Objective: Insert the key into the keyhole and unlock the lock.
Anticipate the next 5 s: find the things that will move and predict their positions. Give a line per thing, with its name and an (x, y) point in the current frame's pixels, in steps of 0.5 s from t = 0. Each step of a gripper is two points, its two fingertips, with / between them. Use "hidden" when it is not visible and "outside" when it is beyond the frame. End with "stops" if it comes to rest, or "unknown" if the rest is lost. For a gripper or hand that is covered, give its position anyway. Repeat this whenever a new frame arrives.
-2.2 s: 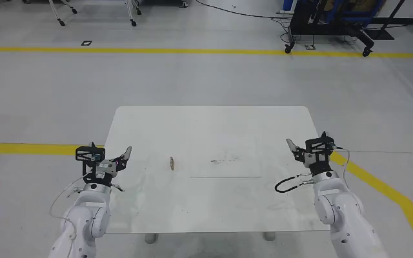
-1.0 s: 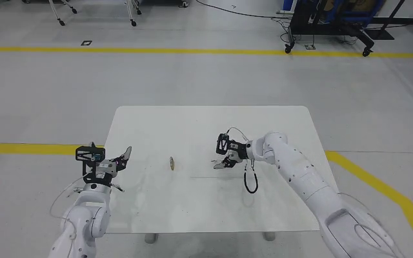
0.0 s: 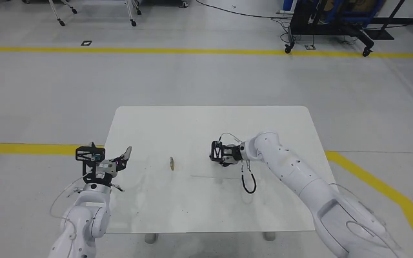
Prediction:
small silver key: (213, 159) (212, 149) (222, 148) (228, 143) (228, 140) (220, 142) (209, 146) (206, 146) (204, 146) stops
robot's left gripper: (93, 144)/(134, 148) (93, 144)/(134, 148) (93, 144)/(134, 148) (161, 144)/(179, 158) (184, 146)/(191, 158) (189, 146)/(189, 165) (197, 149)/(198, 160) (202, 150)/(205, 154) (204, 150)/(206, 151) (203, 149)/(203, 149) (203, 149)/(203, 149)
robot's right gripper: (211, 159)/(211, 159) (211, 148)/(212, 148) (226, 144)/(226, 144) (231, 139)/(231, 139) (231, 135)/(231, 135) (221, 143)/(221, 143) (212, 141)/(212, 141) (206, 143)/(206, 143) (204, 144)/(204, 144) (204, 143)/(204, 143) (207, 142)/(206, 142)

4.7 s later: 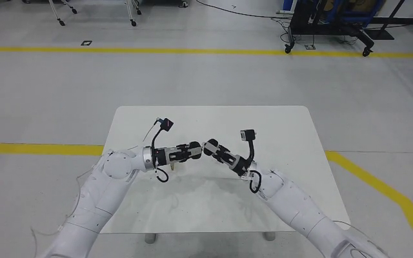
small silver key: (203, 146) (200, 144) (202, 148) (208, 165) (212, 172) (212, 171) (212, 170) (230, 154) stops
robot's left gripper: (203, 149)/(203, 150) (200, 147)/(201, 148) (203, 153)/(203, 153) (208, 167)/(208, 167) (212, 174)/(212, 174) (211, 172)/(211, 172) (209, 169)/(210, 169) (198, 155)/(205, 162) (180, 143)/(194, 152) (150, 157)/(181, 170) (164, 159)/(178, 162)
robot's right gripper: (205, 143)/(205, 143) (211, 143)/(208, 142) (215, 144)/(211, 142) (221, 170)/(222, 154) (214, 169)/(214, 166) (212, 170)/(212, 169) (213, 169)/(213, 169) (232, 154)/(232, 154) stops

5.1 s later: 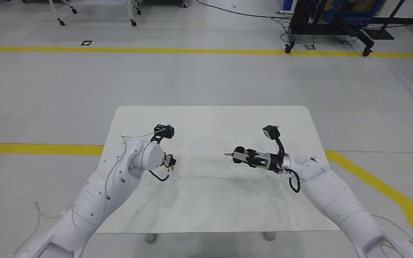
small silver key: (230, 154) (230, 154) (230, 154) (230, 154) (230, 154) (230, 154) (229, 144) (221, 135) (211, 135) (213, 136) (216, 135)
brass padlock: (172, 163) (172, 163) (172, 163) (172, 163) (172, 162) (192, 140) (196, 140) (201, 145) (204, 149) (200, 148) (203, 144)
robot's left gripper: (164, 159)/(177, 162) (168, 161)/(178, 163) (173, 162)/(174, 162) (168, 160)/(178, 163) (172, 159)/(172, 160) (191, 139)/(191, 139) (193, 136)/(194, 136) (203, 144)/(203, 144) (206, 148)/(206, 148) (202, 145)/(202, 145) (204, 144)/(204, 144)
robot's right gripper: (232, 154)/(232, 154) (232, 154)/(232, 154) (232, 154)/(232, 154) (232, 154)/(232, 154) (232, 154)/(232, 154) (232, 154)/(232, 154) (231, 149)/(231, 149) (220, 135)/(220, 135) (212, 134)/(212, 134) (216, 136)/(216, 136) (216, 135)/(216, 135)

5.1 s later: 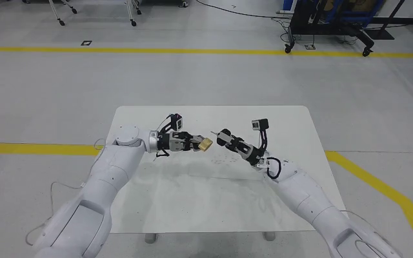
small silver key: (216, 134) (222, 134) (214, 141) (220, 138) (224, 136) (221, 140) (218, 143) (216, 141) stops
brass padlock: (203, 143) (208, 147) (203, 143) (203, 138) (204, 134) stops
robot's left gripper: (205, 141)/(205, 140) (211, 145)/(211, 144) (210, 140)/(210, 140) (208, 136)/(208, 136) (208, 130)/(208, 130) (209, 131)/(209, 131) (207, 128)/(207, 128) stops
robot's right gripper: (218, 134)/(218, 134) (224, 131)/(224, 131) (215, 140)/(215, 140) (221, 139)/(221, 139) (228, 135)/(227, 136) (228, 136)/(228, 136) (218, 145)/(218, 146) (217, 140)/(217, 140) (219, 140)/(219, 140) (213, 141)/(213, 141) (215, 140)/(215, 140)

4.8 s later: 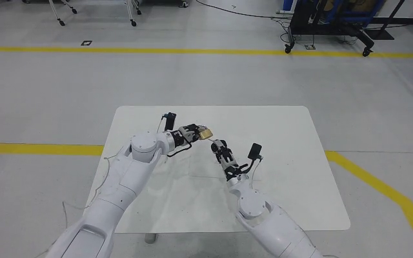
small silver key: (213, 141) (213, 141) (213, 140) (212, 140) (211, 141) (212, 141) (212, 141) (212, 148) stops
robot's right gripper: (216, 140)/(216, 140) (216, 140)/(216, 140) (216, 139)/(216, 139) (214, 139)/(214, 139) (217, 138)/(217, 138) (219, 136)/(219, 136) (213, 141)/(213, 141) (215, 145)/(215, 145) (211, 152)/(211, 152) (213, 150)/(213, 150) (213, 149)/(213, 149)

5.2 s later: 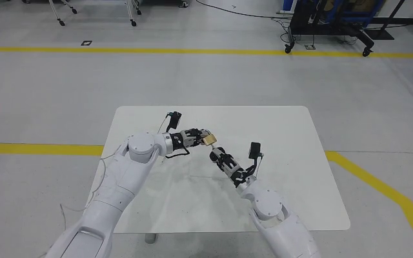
small silver key: (213, 147) (212, 146) (212, 144) (213, 141) (212, 141) (211, 141) (212, 141) (214, 140) (215, 139) (213, 150) (222, 155)
brass padlock: (208, 138) (209, 140) (209, 138) (210, 135) (209, 135) (208, 134) (208, 134) (210, 133) (209, 133) (210, 143) (217, 150)
robot's left gripper: (210, 133)/(210, 133) (212, 135)/(212, 135) (211, 134)/(211, 134) (211, 131)/(211, 130) (211, 130)/(211, 129) (210, 130)/(210, 129) (212, 130)/(212, 130) (213, 128)/(213, 128) (209, 126)/(209, 126) (211, 132)/(211, 132) (217, 148)/(217, 148)
robot's right gripper: (213, 149)/(213, 149) (212, 148)/(212, 148) (213, 142)/(213, 150) (218, 139)/(214, 159) (220, 137)/(210, 153) (213, 142)/(211, 145) (213, 142)/(213, 142) (216, 140)/(216, 140) (216, 141)/(216, 141) (263, 124)/(239, 144) (288, 125)/(257, 143)

